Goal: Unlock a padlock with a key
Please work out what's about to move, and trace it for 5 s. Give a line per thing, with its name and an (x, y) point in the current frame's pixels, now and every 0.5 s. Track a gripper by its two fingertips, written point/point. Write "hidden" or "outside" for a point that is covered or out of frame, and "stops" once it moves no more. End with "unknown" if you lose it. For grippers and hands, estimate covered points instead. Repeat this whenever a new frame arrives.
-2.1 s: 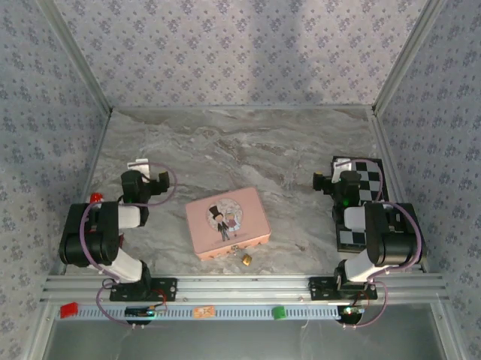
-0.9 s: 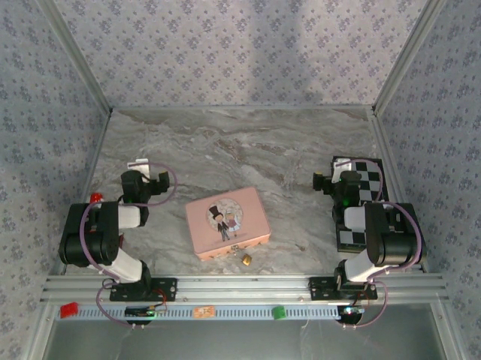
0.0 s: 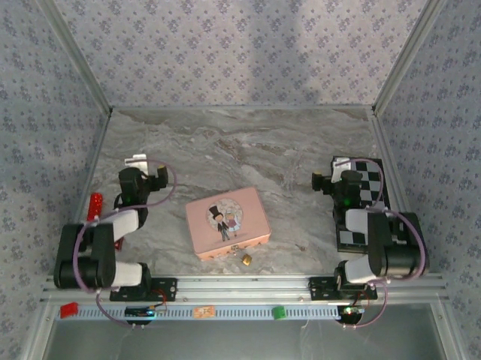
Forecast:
robot's left gripper: (133, 168)/(159, 164) (106, 168)/(129, 150) (154, 197)/(178, 187) (189, 206)/(215, 207) (175, 197)/(202, 195) (165, 198)/(192, 193) stops
robot's right gripper: (319, 171)/(345, 170) (311, 153)/(340, 149) (321, 169)/(345, 177) (290, 195)/(315, 198) (291, 220)/(313, 224) (297, 238)/(313, 244) (294, 243)/(306, 247) (296, 245)/(304, 248) (299, 247)/(304, 250) (300, 248)/(303, 249) (300, 243)/(301, 243)

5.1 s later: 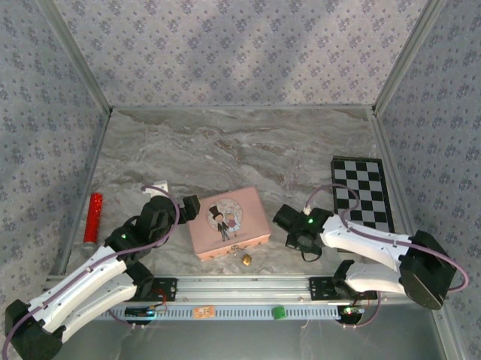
robot's left gripper: (167, 200)/(192, 194) (167, 200)/(192, 194) (167, 200)/(192, 194) (167, 200)/(192, 194) (167, 201)/(192, 195) (167, 201)/(193, 195) (167, 201)/(193, 195) (167, 186)/(192, 179) (177, 162)/(199, 161) (193, 161)/(211, 156) (201, 167)/(212, 160)
robot's right gripper: (301, 242)/(301, 242) (294, 232)/(303, 236) (293, 235)/(302, 239) (297, 237)/(303, 239) (298, 237)/(303, 238) (300, 236)/(303, 237) (300, 234)/(300, 234) (269, 189)/(270, 189) (229, 180)/(229, 180) (222, 181)/(222, 180) (222, 173)/(222, 173)

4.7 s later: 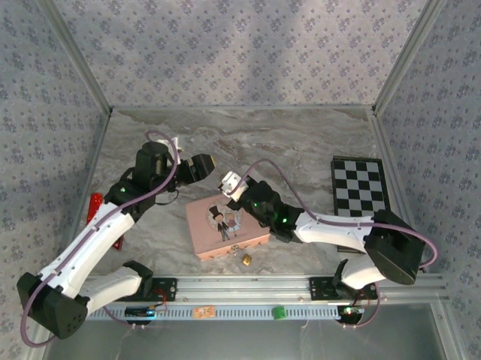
small silver key: hidden hidden hidden hidden hidden hidden hidden (216, 148) (225, 146) (229, 147) (230, 148)
robot's left gripper: (196, 165)/(212, 158) (202, 166)/(212, 160) (207, 170)/(214, 166) (208, 171)/(212, 168) (209, 170)/(211, 169) (209, 170)/(209, 170) (200, 162)/(201, 162) (211, 142)/(211, 142) (221, 136)/(221, 136) (225, 138)/(225, 138) (228, 139)/(228, 139)
robot's right gripper: (223, 175)/(223, 175) (220, 175)/(220, 175) (216, 176)/(216, 176) (214, 177)/(214, 177) (213, 178)/(213, 178) (213, 178)/(213, 178) (219, 176)/(231, 165) (244, 154)/(250, 156) (239, 146)/(240, 147) (238, 148)/(238, 148) (235, 149)/(234, 148)

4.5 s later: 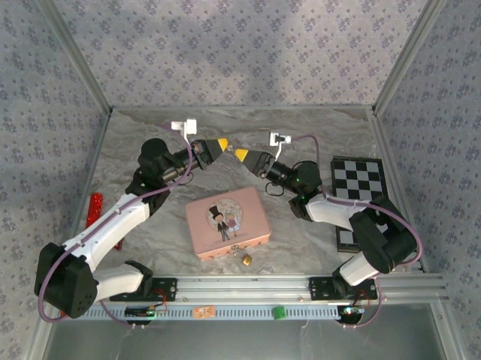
pink tin box: (228, 223) (228, 223) (228, 223) (228, 223) (228, 223) (228, 223) (228, 223) (228, 223) (228, 223) (228, 223) (227, 210)
small brass padlock: (246, 259) (246, 259) (246, 259) (246, 259) (246, 259) (246, 259) (246, 259) (246, 259) (246, 259) (246, 259) (238, 247)
small silver key: (229, 147) (230, 148) (230, 150) (230, 151) (230, 151) (229, 152) (228, 160) (228, 165) hidden hidden hidden
robot's left gripper: (225, 138)/(226, 138) (228, 140)/(228, 140) (229, 141)/(229, 141) (229, 142)/(229, 142) (228, 141)/(228, 141) (222, 141)/(227, 142) (215, 145)/(223, 146) (202, 160)/(215, 161) (201, 215)/(228, 227) (205, 232)/(225, 254) (203, 217)/(223, 238)
robot's right gripper: (237, 149)/(237, 148) (235, 149)/(234, 148) (233, 149)/(233, 149) (232, 149)/(231, 149) (231, 149)/(231, 149) (231, 150)/(231, 150) (228, 159)/(228, 159) (237, 165)/(237, 165) (273, 169)/(273, 169) (293, 166)/(293, 166) (294, 165)/(294, 165)

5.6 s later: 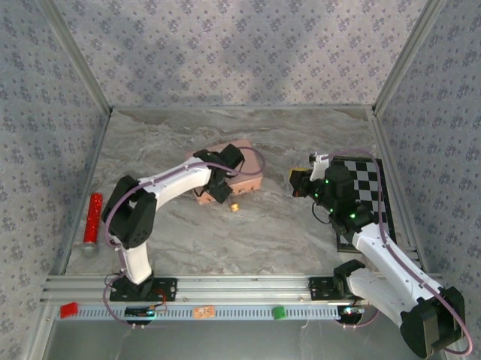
small brass padlock: (234, 205) (233, 201) hidden hidden hidden hidden hidden hidden (238, 197) stops
robot's left gripper: (199, 175)/(220, 191) (197, 171)/(224, 179) (212, 201)/(233, 200) (225, 196)/(240, 194) (229, 194)/(241, 191) (234, 189)/(244, 187) (237, 188)/(244, 186) stops
robot's right gripper: (292, 168)/(293, 168) (291, 169)/(291, 169) (282, 175)/(282, 175) (277, 177)/(277, 177) (275, 176)/(276, 176) (272, 176)/(272, 176) (271, 176)/(271, 176) (271, 176)/(271, 176) (271, 178)/(271, 178) (271, 180)/(271, 180) (271, 184)/(271, 184)

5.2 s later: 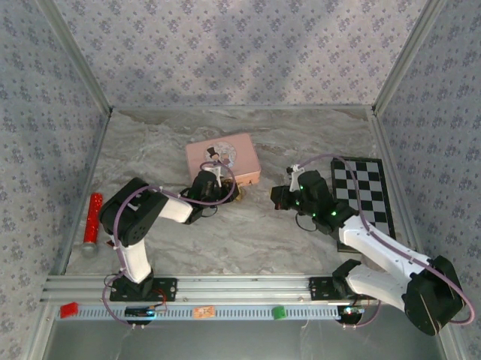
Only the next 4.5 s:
small silver key: hidden hidden hidden (247, 205) (244, 202) (242, 200) (240, 201) (240, 198) stops
robot's left gripper: (238, 186)/(240, 186) (237, 186)/(238, 186) (236, 186)/(237, 186) (236, 186)/(237, 185) (236, 184)/(237, 184) (235, 184)/(236, 183) (232, 182)/(233, 182) stops
robot's right gripper: (271, 188)/(271, 188) (263, 200)/(263, 200) (253, 205)/(253, 205) (250, 206)/(250, 206) (246, 203)/(246, 203) (243, 203)/(243, 203) (243, 201)/(243, 201) (242, 197)/(242, 197) stops

